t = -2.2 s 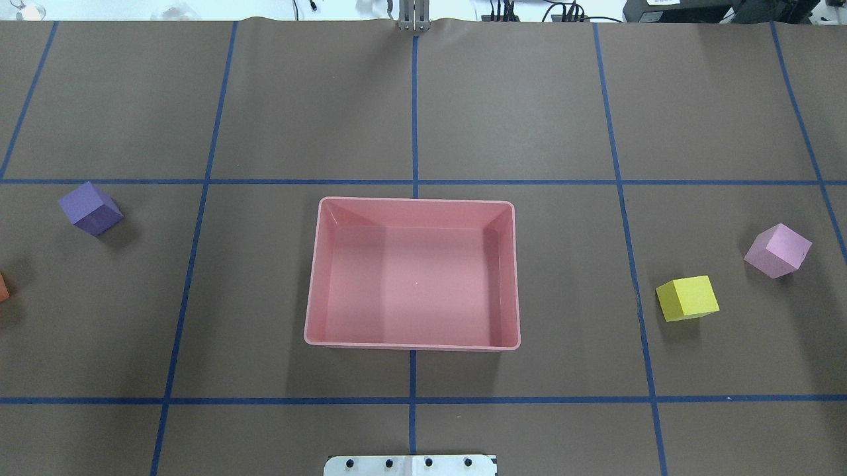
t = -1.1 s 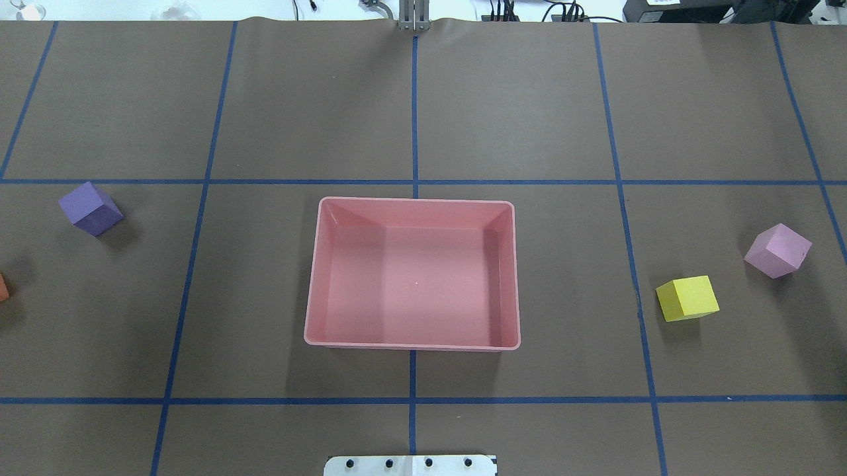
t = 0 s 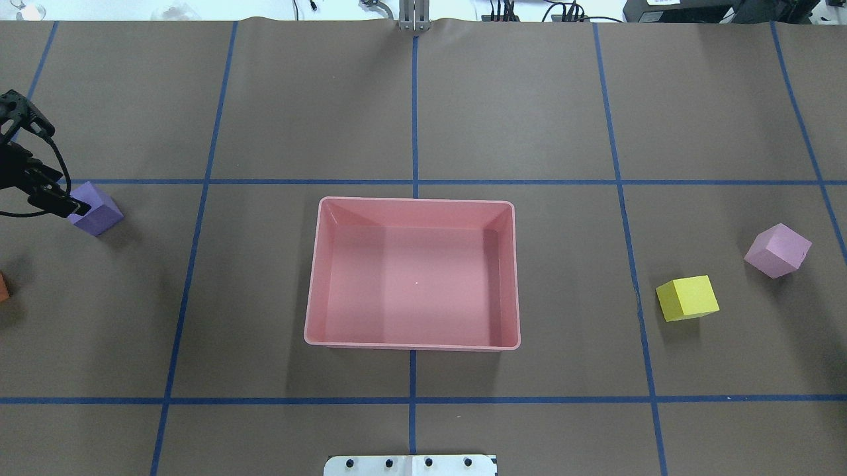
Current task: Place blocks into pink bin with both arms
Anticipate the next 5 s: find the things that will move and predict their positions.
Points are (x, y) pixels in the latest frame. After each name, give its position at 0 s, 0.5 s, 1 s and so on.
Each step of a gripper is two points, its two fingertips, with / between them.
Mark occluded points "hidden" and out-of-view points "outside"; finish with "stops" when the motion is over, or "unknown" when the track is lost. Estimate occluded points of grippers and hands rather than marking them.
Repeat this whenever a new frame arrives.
purple block: (90, 209) (90, 209) (90, 209) (90, 209) (90, 209) (90, 209) (91, 207) (108, 203) (149, 199) (190, 195) (267, 213)
robot's left gripper: (60, 181)/(86, 211) (69, 191)/(94, 222) (72, 194)/(97, 225) (62, 185)/(89, 215) (55, 182)/(84, 211) (62, 181)/(91, 209) (73, 191)/(101, 219) (81, 199)/(108, 226) (104, 195)/(122, 213) (144, 180)/(167, 190) (261, 205)/(288, 207)

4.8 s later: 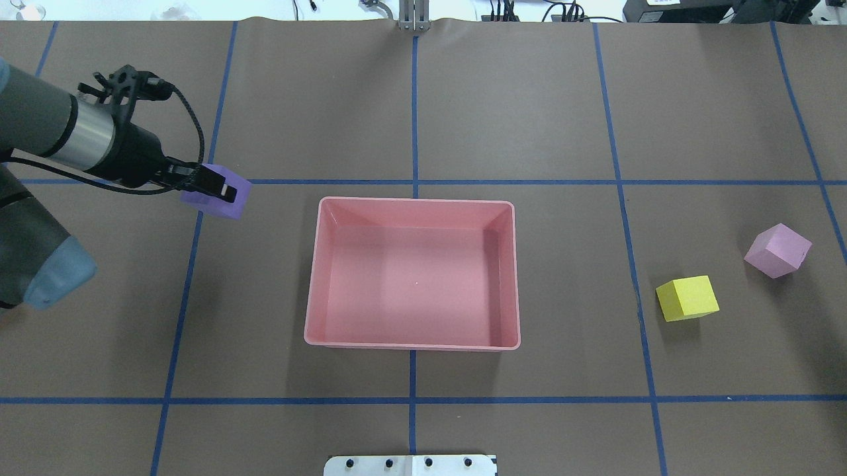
purple block: (216, 192) (361, 252) (404, 277) (411, 282) stops
pink block: (778, 250) (778, 250) (778, 250) (778, 250) (778, 250) (777, 251) (775, 252) (759, 242) (727, 198) (629, 195) (519, 238)
robot's left gripper: (211, 192)/(237, 197) (348, 248)/(378, 248) (387, 280)/(437, 282) (385, 284)/(438, 285) (385, 284)/(437, 286) (383, 284)/(435, 286) (377, 284)/(428, 286) (282, 251)/(332, 263) (142, 217)/(184, 244) (13, 197)/(48, 234) outside
robot's right gripper: outside outside (837, 214)/outside (802, 240)/(842, 218) (786, 258)/(820, 232) (773, 259)/(806, 234) (766, 265)/(796, 243) (748, 251)/(774, 243) (715, 200)/(745, 204) (615, 180)/(649, 195) (502, 224)/(538, 240)

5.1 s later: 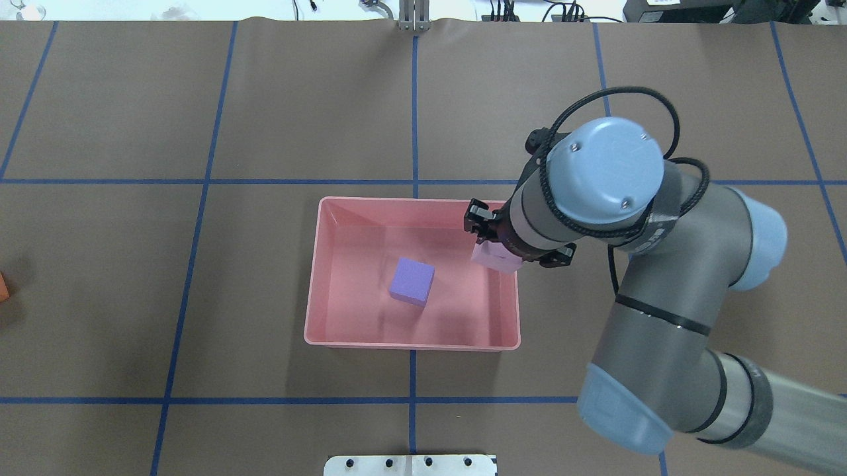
pink block: (499, 250) (454, 294) stops
orange block: (0, 287) (0, 287) (0, 287) (0, 287) (0, 287) (0, 287) (0, 285) (0, 278) (0, 278) (1, 273) (32, 237)
robot's left gripper: outside outside outside outside outside outside outside outside outside outside (16, 233)/(34, 252)
robot's right gripper: (488, 236)/(523, 251) (455, 251)/(509, 275) (496, 215)/(554, 235) (549, 211)/(609, 220) (603, 201)/(664, 205) (655, 193)/(716, 193) (661, 192)/(722, 192) (662, 192)/(723, 192) (663, 191)/(725, 190) (712, 183)/(772, 178) (783, 189)/(840, 177)

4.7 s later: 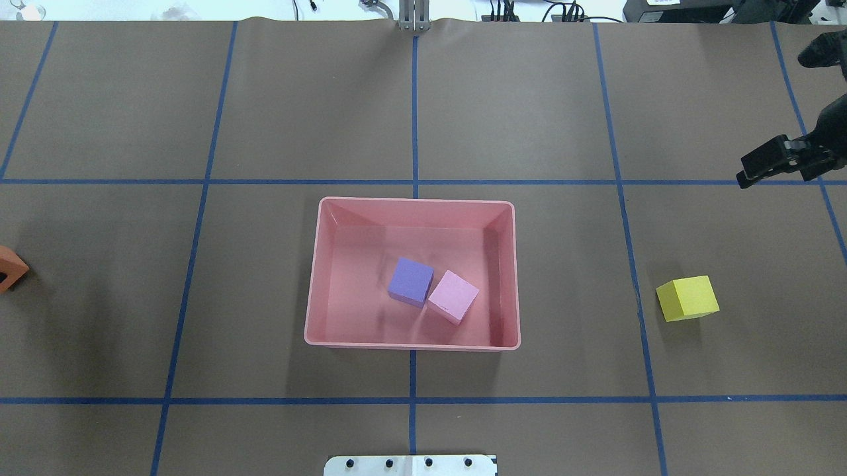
orange block: (3, 268) (50, 219) (168, 234) (295, 256) (337, 273) (342, 288) (346, 302) stops
yellow block: (687, 297) (687, 297) (687, 297) (687, 297) (687, 297) (687, 297) (687, 297) (687, 297) (689, 297) (691, 296) (686, 273)
robot's left gripper: outside/(2, 279) (37, 214)/(57, 231) (150, 202)/(177, 212) (290, 248)/(323, 252) (347, 270)/(395, 276) (345, 270)/(399, 277) (344, 270)/(398, 276) (344, 270)/(398, 277) (344, 270)/(398, 277) (341, 271)/(395, 278) (325, 262)/(378, 270)
robot's right gripper: (743, 183)/(802, 175) (795, 195)/outside (800, 201)/outside (795, 202)/outside (746, 211)/(799, 208) (705, 241)/(757, 240) (688, 282)/(738, 279) (677, 297)/(728, 294) (675, 305)/(726, 301) (673, 308)/(715, 304) (668, 295)/(701, 294)

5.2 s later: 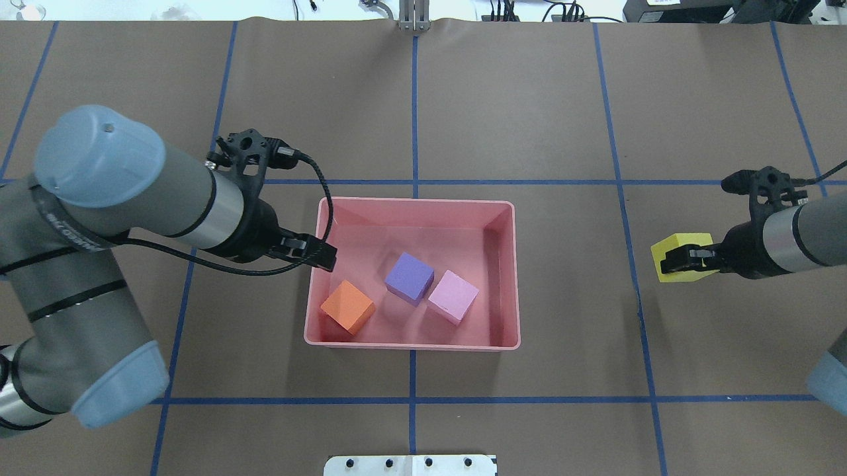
yellow block: (684, 257) (622, 220) (533, 231) (483, 255) (473, 260) stops
robot's left gripper: (279, 250)/(330, 263) (144, 207)/(186, 233) (7, 178)/(40, 211) outside outside outside outside outside stops
robot's right gripper: (663, 268)/(695, 269) (601, 216)/(636, 224) (508, 236)/(545, 247) (461, 266)/(501, 278) (477, 228)/(533, 242) (566, 173)/(624, 179) (712, 153)/(770, 147) outside outside outside outside

